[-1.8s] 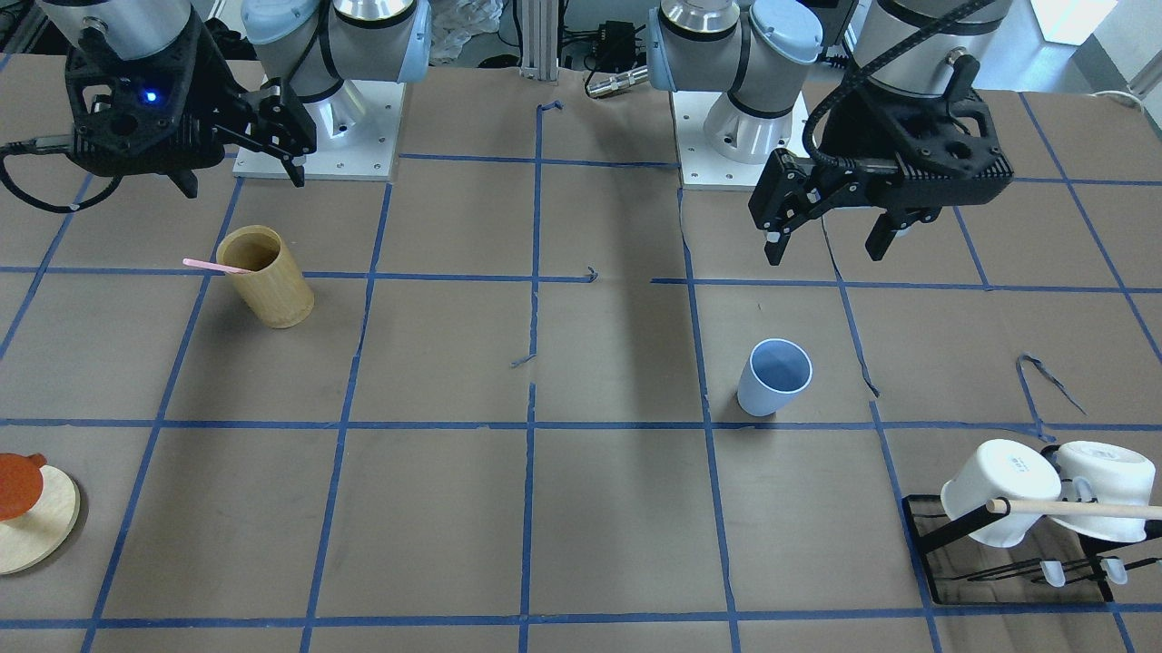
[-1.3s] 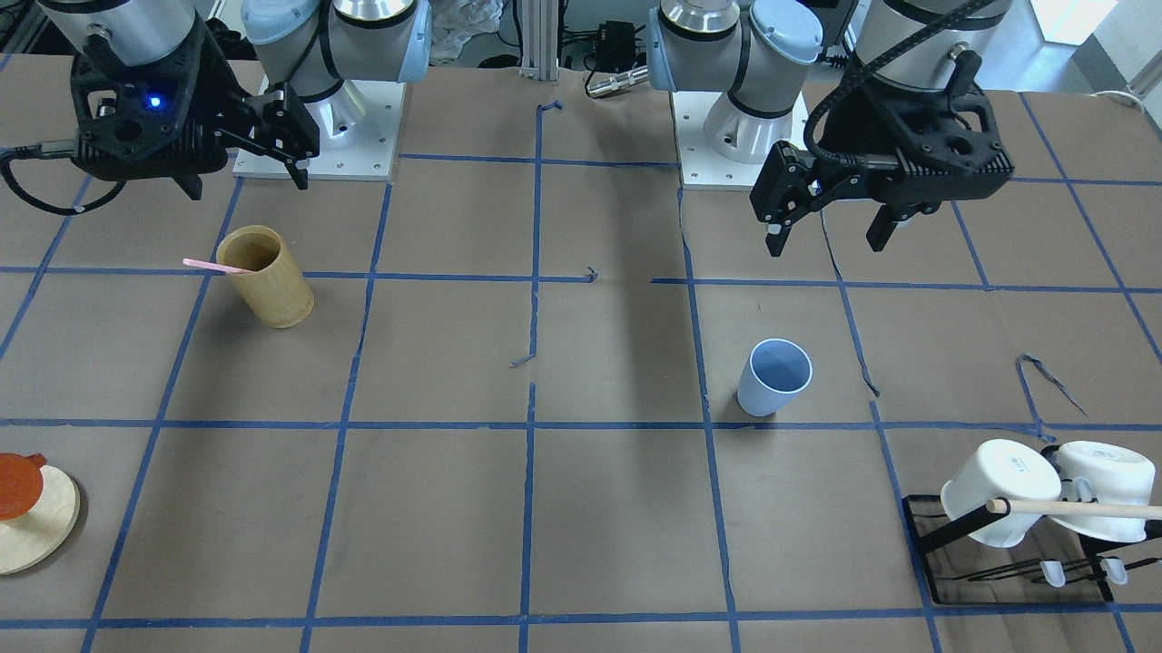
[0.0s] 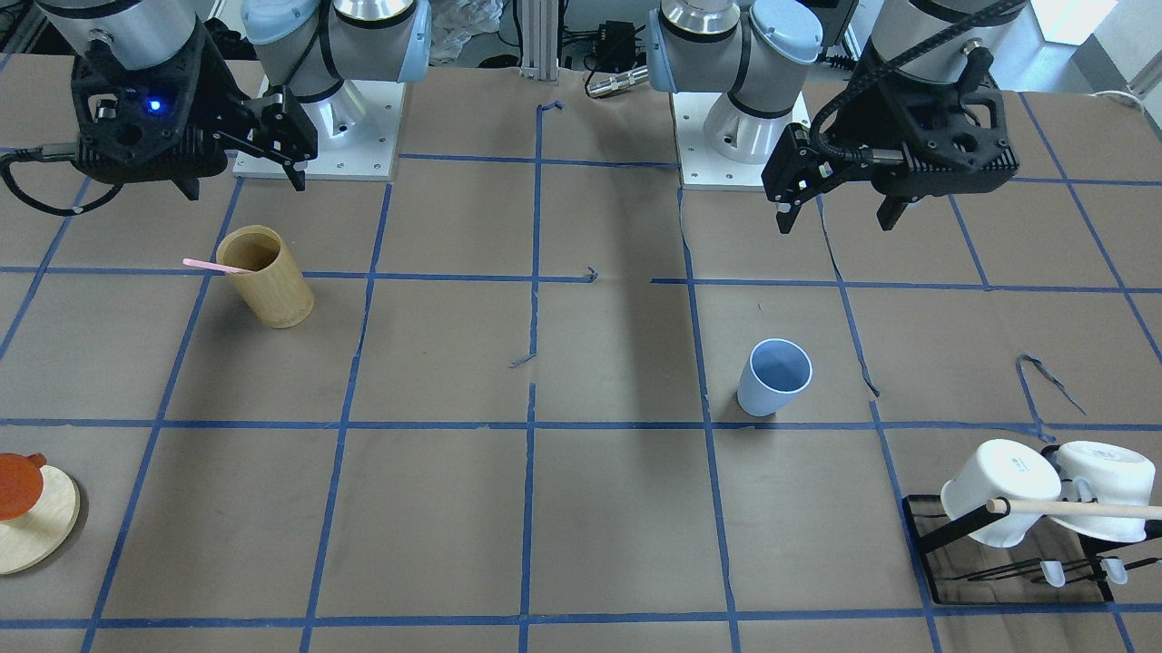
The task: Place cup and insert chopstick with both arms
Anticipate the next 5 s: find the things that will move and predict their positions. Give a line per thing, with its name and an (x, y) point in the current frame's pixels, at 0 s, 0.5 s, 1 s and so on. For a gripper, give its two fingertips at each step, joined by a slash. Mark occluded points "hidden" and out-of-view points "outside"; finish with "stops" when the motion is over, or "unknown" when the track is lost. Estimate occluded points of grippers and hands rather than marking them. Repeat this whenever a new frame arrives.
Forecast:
light blue cup: (773, 377) (773, 377) (773, 377) (773, 377) (773, 377) (773, 377) (732, 376) (666, 373) (602, 372) (564, 402) (530, 429)
robot's left gripper: (878, 224)/(786, 227) (871, 224)/(781, 227) (914, 273)/(834, 274) (897, 333)/(829, 339) (867, 343)/(802, 350) (844, 359)/(787, 365) (800, 358)/(783, 361) (757, 363)/(753, 363) (633, 357)/(629, 358) (582, 395)/(578, 396) (562, 411)/(557, 411)
robot's right gripper: (299, 185)/(202, 193) (298, 188)/(201, 196) (291, 193)/(194, 199) (277, 196)/(179, 199) (260, 209)/(168, 209) (211, 237)/(127, 228) (215, 267)/(138, 256) (227, 277)/(162, 269) (220, 283)/(173, 277) (215, 283)/(181, 278) (216, 283)/(185, 278)

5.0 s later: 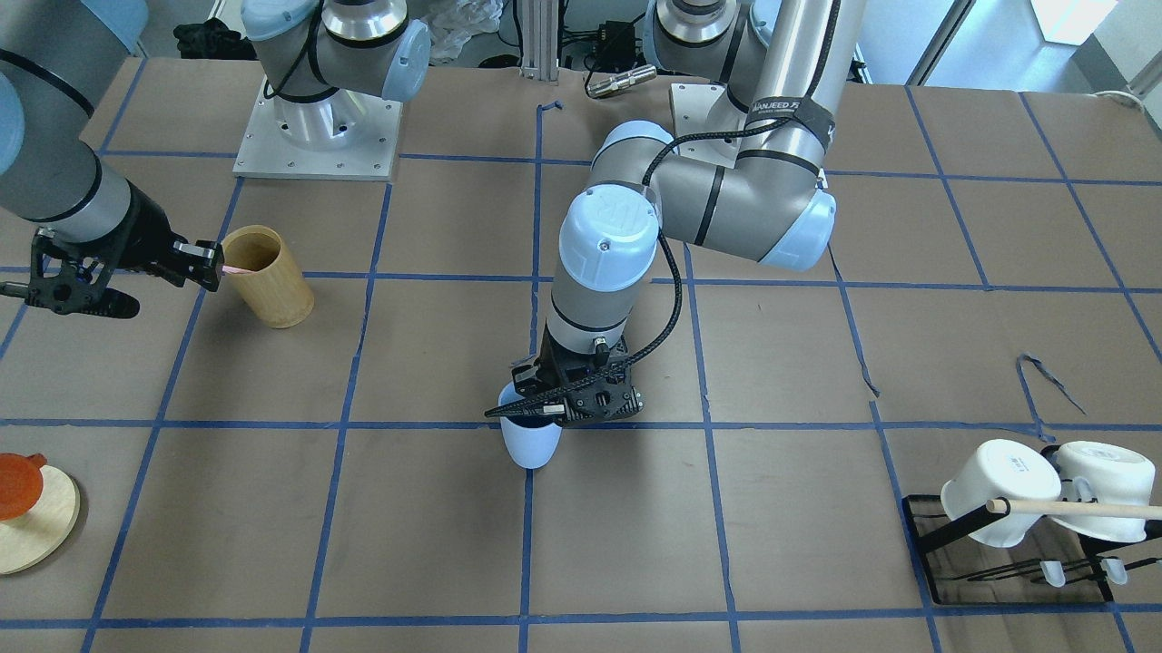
pink chopstick: (234, 270) (234, 270) (235, 268) (238, 265) (239, 260) (213, 237) (234, 260) (291, 306) (381, 337) (471, 367) (528, 386)
robot's left gripper: (563, 410)/(558, 411) (589, 414)/(542, 422) (739, 361)/(653, 362) (839, 279)/(745, 275) (855, 267)/(761, 264) (873, 256)/(780, 256) stops
robot's right gripper: (215, 283)/(184, 278) (218, 279)/(186, 275) (215, 278)/(193, 274) (209, 275)/(202, 274) (199, 263)/(191, 262) (164, 232)/(156, 231) (153, 230)/(143, 229) (265, 284)/(254, 284) (431, 314)/(420, 315) (496, 328)/(486, 328) (529, 358)/(520, 359)

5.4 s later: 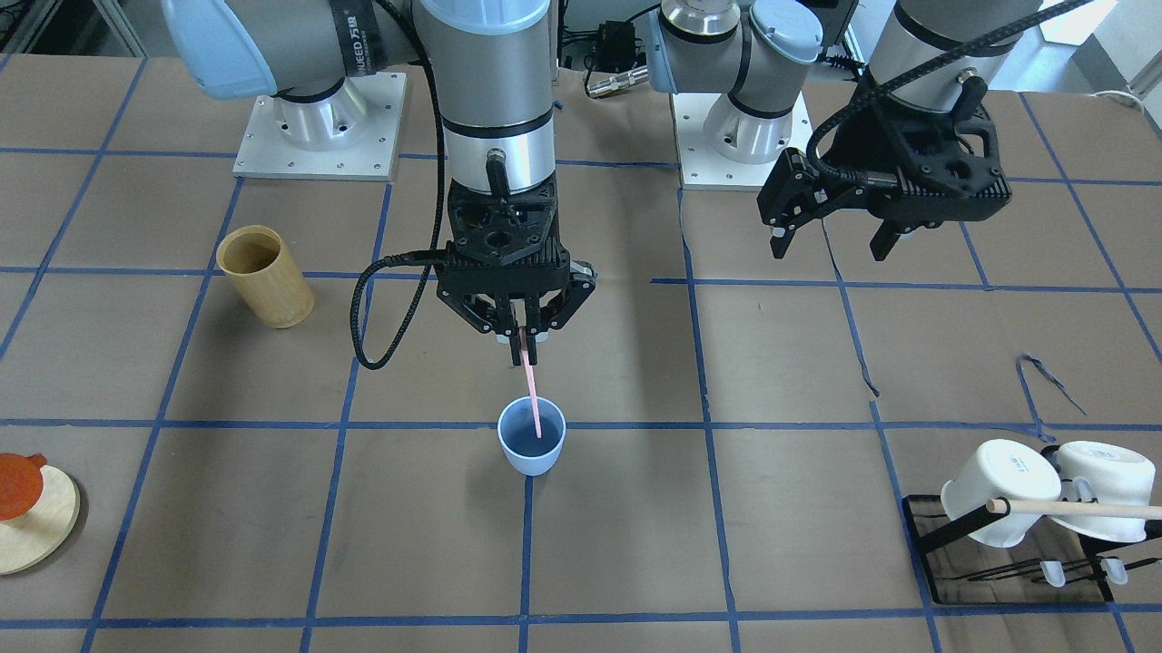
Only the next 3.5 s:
pink chopstick: (530, 386) (504, 404) stops
robot's right gripper: (530, 358)/(520, 358) (538, 344)/(468, 346) (437, 283)/(344, 272) (342, 234)/(247, 225) (305, 230)/(219, 223) (313, 199)/(224, 194) (312, 204)/(220, 206) (311, 205)/(219, 210)

